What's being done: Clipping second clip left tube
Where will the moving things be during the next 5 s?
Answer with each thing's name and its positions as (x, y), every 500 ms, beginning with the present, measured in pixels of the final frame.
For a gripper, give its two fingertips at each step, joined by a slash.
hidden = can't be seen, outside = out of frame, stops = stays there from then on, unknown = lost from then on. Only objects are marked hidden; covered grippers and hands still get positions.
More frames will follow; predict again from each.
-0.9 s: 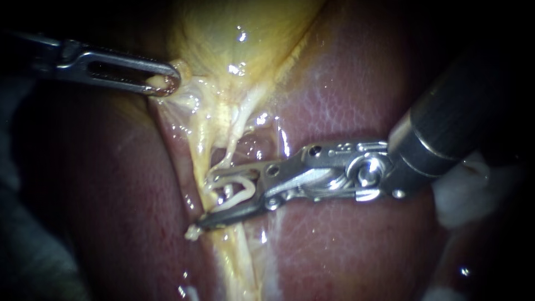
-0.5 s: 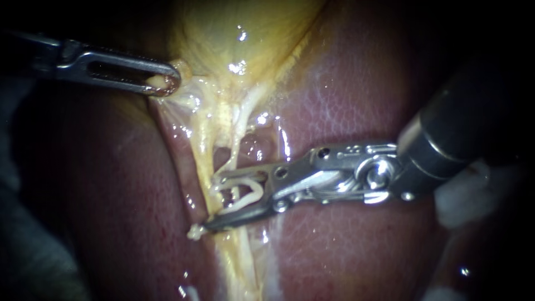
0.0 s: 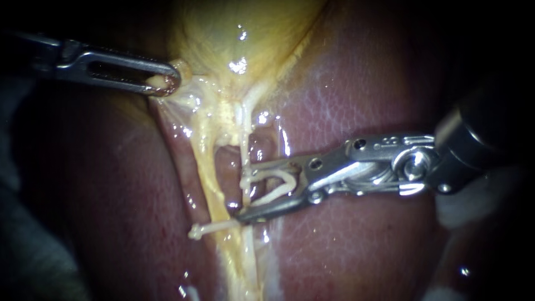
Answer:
white surgical clip: (271, 189) (288, 184) (304, 179) (321, 173) (321, 173) (303, 181) (281, 191) (259, 201) (253, 197) (240, 198) (222, 206)
right gripper: (243, 171)/(237, 218) (260, 167)/(254, 214) (276, 163)/(272, 210) (293, 158)/(291, 205) (293, 157)/(290, 205) (274, 166)/(271, 215) (252, 178)/(249, 222) (231, 189)/(227, 230) (228, 186)/(223, 222) (216, 189)/(210, 221) (196, 199)/(193, 231)

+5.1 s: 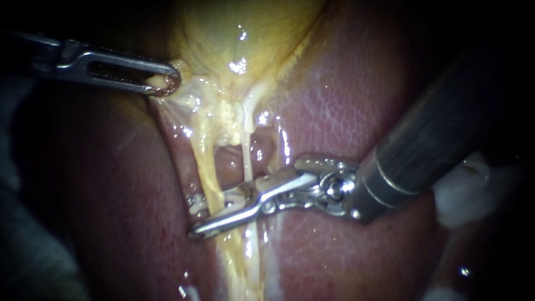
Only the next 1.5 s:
white surgical clip: (218, 208) (209, 212) (206, 214) (208, 219)
right gripper: (192, 201)/(190, 233) (183, 204)/(181, 239) (178, 208)/(176, 241) (180, 217)/(178, 227)

